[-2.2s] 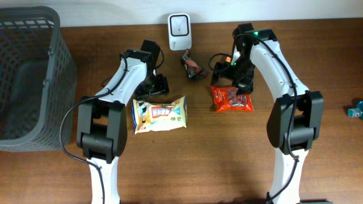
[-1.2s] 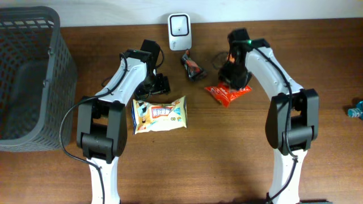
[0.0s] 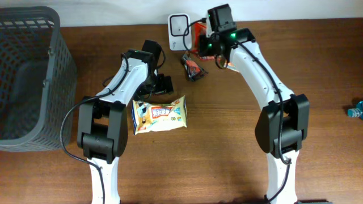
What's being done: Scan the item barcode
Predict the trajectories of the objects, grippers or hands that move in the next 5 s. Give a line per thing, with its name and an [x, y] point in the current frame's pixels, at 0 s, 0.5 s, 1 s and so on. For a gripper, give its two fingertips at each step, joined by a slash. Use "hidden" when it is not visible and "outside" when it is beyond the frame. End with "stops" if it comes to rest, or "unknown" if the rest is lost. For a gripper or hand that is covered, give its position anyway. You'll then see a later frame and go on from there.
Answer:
red snack packet: [204, 41] [232, 39] [259, 36] [316, 70] [346, 93] [348, 90] [353, 85] stops
small orange box: [235, 63] [235, 63] [235, 63] [235, 63] [235, 63] [235, 63] [235, 63] [235, 64] [236, 64] [237, 65] [213, 87]
robot's right gripper: [203, 46]/[204, 46] [176, 33]/[178, 33] [200, 31]/[203, 32] [354, 68]/[357, 72] [346, 94]/[349, 98] [340, 97]/[345, 104] [351, 94]/[356, 104] [265, 35]/[288, 39] [226, 69]/[239, 60] [236, 68]/[237, 68] [209, 85]/[209, 85]

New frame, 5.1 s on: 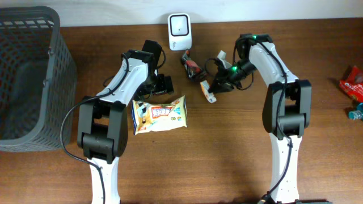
small orange box: [208, 92] [216, 92] [216, 92] [211, 81] [204, 70] [204, 48] [209, 24] hidden hidden hidden hidden
robot's right gripper: [211, 92]/[211, 92] [238, 89]/[249, 93] [216, 91]/[226, 92] [219, 95]/[219, 95] [207, 68]/[207, 68] [207, 64]/[208, 64] [196, 10]/[196, 10] [190, 21]/[190, 21] [259, 18]/[259, 18] outside outside

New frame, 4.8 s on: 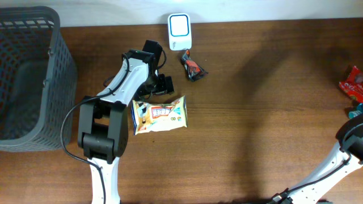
robot's left gripper: [146, 100]/[170, 94] [146, 100]/[170, 94] [146, 100]/[170, 94] [147, 100]/[171, 95] [147, 100]/[171, 95] [147, 100]/[171, 95] [147, 100]/[171, 95] [147, 100]/[171, 95] [147, 100]/[171, 95] [149, 90]/[173, 85] [114, 99]/[127, 95]
robot's right gripper: outside [357, 86]/outside [283, 58]/[315, 71] [278, 82]/[314, 86] [268, 112]/[304, 110] [271, 132]/[308, 126] [274, 137]/[311, 130] [274, 137]/[311, 130] [275, 143]/[312, 133] [276, 137]/[315, 126] [238, 97]/[259, 96]

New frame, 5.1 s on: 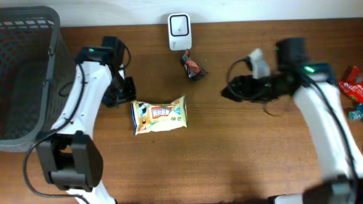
large yellow snack bag: [159, 116] [160, 117] [205, 97] [246, 93] [233, 106] [213, 114] [214, 113] [205, 117] [203, 117] [181, 118] [181, 114]
robot's left gripper: [119, 105]/[132, 102] [127, 121]/[138, 118] [127, 126]/[136, 123] [124, 111]/[136, 107] [122, 111]/[138, 106] [170, 105]/[176, 104] [202, 107]/[202, 107] [170, 93]/[170, 93] [193, 129]/[193, 129] [163, 104]/[163, 104] [152, 101]/[152, 101]
robot's right gripper: [222, 95]/[238, 96] [177, 113]/[191, 115] [190, 116]/[190, 116] [261, 93]/[262, 93] [189, 114]/[208, 109] [231, 101]/[234, 101] [232, 108]/[232, 108] [219, 114]/[219, 114] [228, 113]/[228, 113] [210, 108]/[210, 108] [204, 115]/[204, 115]

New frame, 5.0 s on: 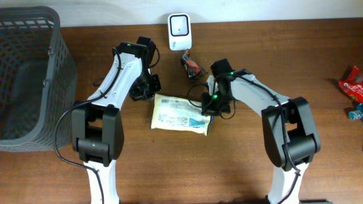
large yellow snack bag: [181, 114] [186, 116] [190, 118] [196, 118] [202, 116] [209, 115] [210, 115] [210, 116] [210, 115] [209, 114] [219, 110]
robot's left gripper: [152, 101]/[152, 101] [164, 112]/[164, 112] [139, 123]/[139, 123] [171, 123]/[171, 123] [167, 103]/[167, 103] [180, 104]/[180, 104] [181, 109]/[181, 109] [152, 110]/[152, 110] [119, 93]/[144, 83] [105, 96]/[130, 87] [105, 96]/[130, 87]
robot's right gripper: [204, 115]/[204, 115] [209, 111]/[210, 111] [224, 118]/[224, 118] [208, 133]/[209, 133] [230, 104]/[231, 104] [236, 109]/[236, 109] [241, 114]/[242, 114] [243, 119]/[244, 119] [226, 105]/[249, 105] [230, 110]/[232, 110] [272, 73]/[272, 73]

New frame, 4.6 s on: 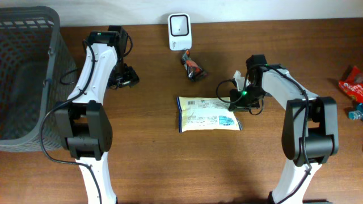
large yellow snack bag: [209, 114] [221, 109] [233, 105] [214, 109] [213, 109] [210, 106] [203, 99] [195, 93] [197, 96] [201, 103] [194, 80]
robot's right gripper: [231, 111]/[231, 111] [277, 74]/[278, 74] [216, 85]/[216, 85] [188, 84]/[215, 85] [211, 96]/[225, 115] [212, 101]/[219, 106] [202, 104]/[222, 109] [201, 94]/[201, 94] [191, 100]/[191, 100] [198, 107]/[198, 107] [190, 106]/[190, 106]

